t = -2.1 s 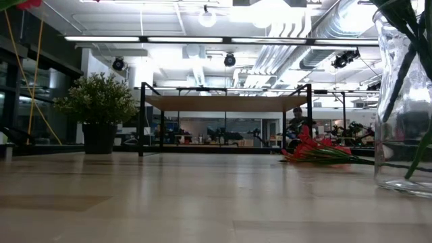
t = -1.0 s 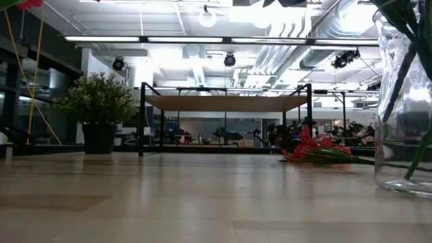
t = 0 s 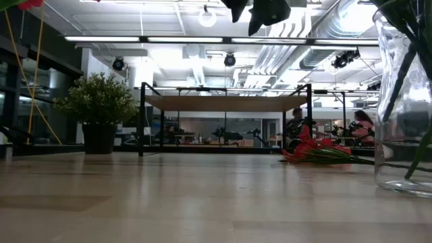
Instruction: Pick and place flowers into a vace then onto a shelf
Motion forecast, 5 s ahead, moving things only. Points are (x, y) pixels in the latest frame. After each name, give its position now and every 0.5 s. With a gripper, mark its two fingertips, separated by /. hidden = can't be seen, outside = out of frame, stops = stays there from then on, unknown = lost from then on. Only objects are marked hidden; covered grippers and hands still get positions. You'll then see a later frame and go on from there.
red flower sprig with long green stem: (328, 153) (328, 153) (328, 153) (328, 153) (328, 153) (328, 154) (328, 156) (317, 156) (288, 150) (240, 104) (219, 57)
black robot gripper: (234, 22)/(250, 36) (286, 63)/(300, 67) (324, 99)/(338, 98) (344, 130)/(359, 128) (329, 144)/(346, 141) (338, 162)/(355, 158) (342, 170)/(358, 168) (344, 170)/(350, 169) (313, 157)/(317, 155) (265, 104)/(269, 103) (238, 57)/(242, 56)

